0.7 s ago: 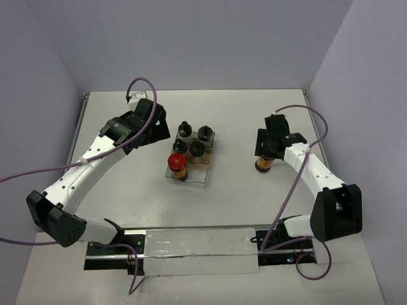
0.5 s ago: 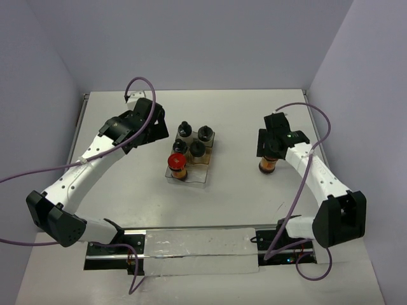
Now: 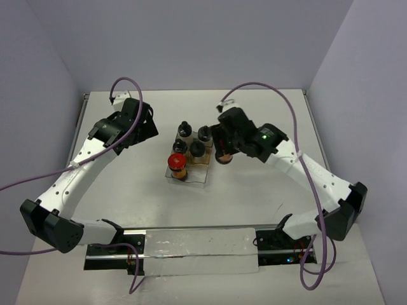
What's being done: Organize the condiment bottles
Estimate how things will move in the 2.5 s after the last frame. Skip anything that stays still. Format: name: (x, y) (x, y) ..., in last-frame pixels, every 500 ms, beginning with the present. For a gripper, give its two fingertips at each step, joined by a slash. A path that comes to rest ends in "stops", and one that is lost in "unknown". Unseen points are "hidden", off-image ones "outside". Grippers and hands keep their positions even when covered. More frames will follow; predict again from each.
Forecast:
red-lidded sauce jar: (223, 151) (200, 167) (198, 168) stops
robot's left gripper: (127, 139)/(150, 131) (122, 141)/(145, 131) (120, 144)/(142, 133) stops
robot's right gripper: (218, 148)/(236, 142) (193, 165)/(209, 156) (188, 167)/(204, 157) (188, 166)/(203, 157) (188, 172)/(205, 162) (189, 162)/(209, 151)

